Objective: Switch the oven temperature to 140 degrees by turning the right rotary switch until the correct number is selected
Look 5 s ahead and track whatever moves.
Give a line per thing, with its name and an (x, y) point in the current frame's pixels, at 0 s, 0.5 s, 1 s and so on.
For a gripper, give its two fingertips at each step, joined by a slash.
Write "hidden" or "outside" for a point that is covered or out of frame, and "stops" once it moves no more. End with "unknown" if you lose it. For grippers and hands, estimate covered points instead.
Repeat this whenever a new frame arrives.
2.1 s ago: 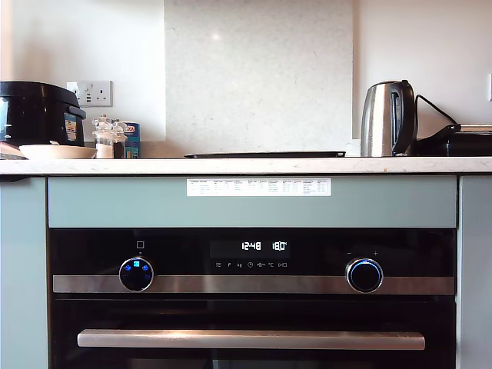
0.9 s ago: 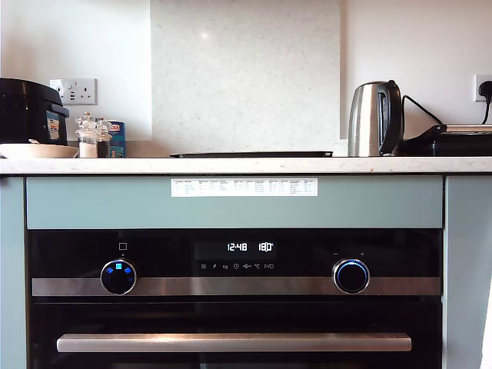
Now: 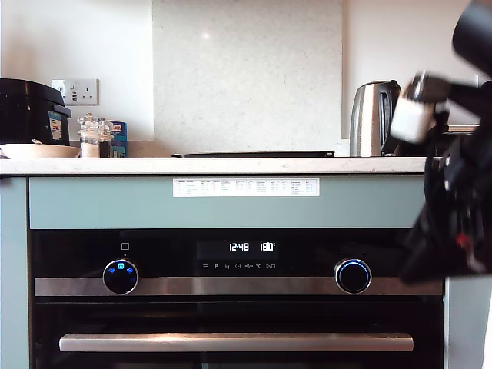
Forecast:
black robot gripper: (400, 278)/(404, 281) (384, 281)/(388, 284) (369, 307)/(373, 309) (355, 295)/(360, 297) (358, 287)/(362, 290) (357, 300)/(362, 302) (362, 310)/(367, 312) (364, 306)/(369, 307) (353, 300)/(357, 300) (349, 295)/(354, 296) (339, 295)/(343, 295)

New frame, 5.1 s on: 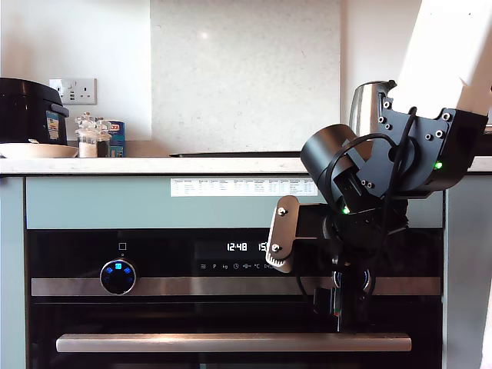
black robot gripper: (337, 294)/(341, 295) (338, 292)/(343, 293) (349, 291)/(354, 292) (360, 290)/(365, 291) (363, 289)/(368, 290) (354, 289)/(359, 290) (345, 288)/(350, 290) (334, 291)/(338, 293) (321, 295)/(326, 297) (330, 293)/(334, 294) (353, 286)/(357, 288)

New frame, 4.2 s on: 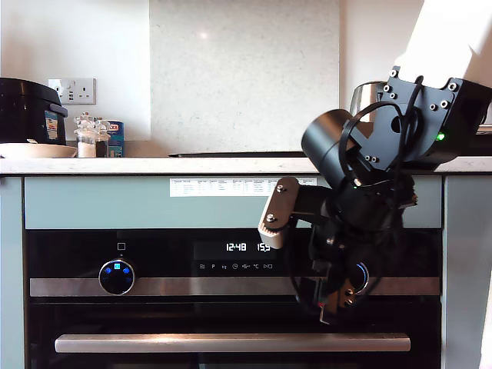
black robot gripper: (316, 297)/(321, 298) (339, 290)/(344, 292) (362, 283)/(367, 285) (368, 280)/(373, 282) (363, 280)/(367, 282) (360, 292)/(364, 294) (360, 296)/(364, 298) (353, 300)/(357, 301) (336, 314)/(341, 315) (340, 313)/(345, 314) (336, 306)/(341, 308)

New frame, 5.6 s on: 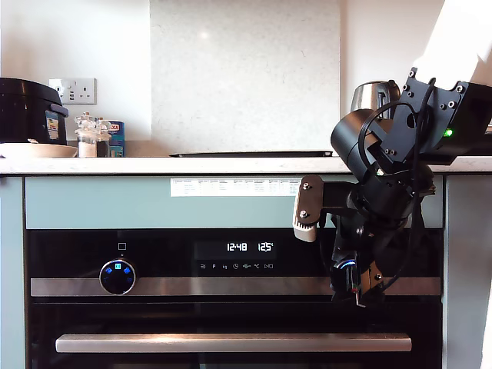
black robot gripper: (332, 298)/(337, 300) (339, 296)/(344, 297) (348, 295)/(353, 297) (350, 295)/(354, 297) (349, 295)/(354, 297) (347, 295)/(351, 297) (341, 294)/(346, 295) (339, 294)/(344, 295) (343, 286)/(348, 288) (349, 276)/(353, 278) (371, 263)/(375, 264)

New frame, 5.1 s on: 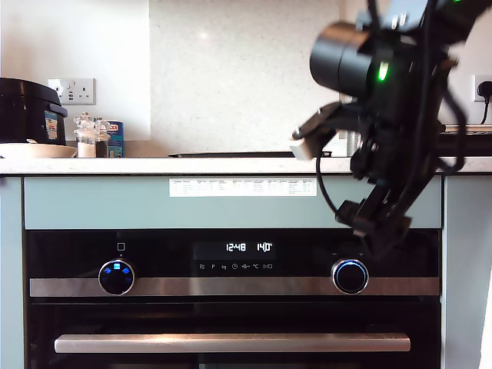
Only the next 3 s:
black robot gripper: (376, 260)/(381, 261) (368, 245)/(372, 245) (395, 182)/(400, 183) (443, 115)/(447, 117) outside outside outside

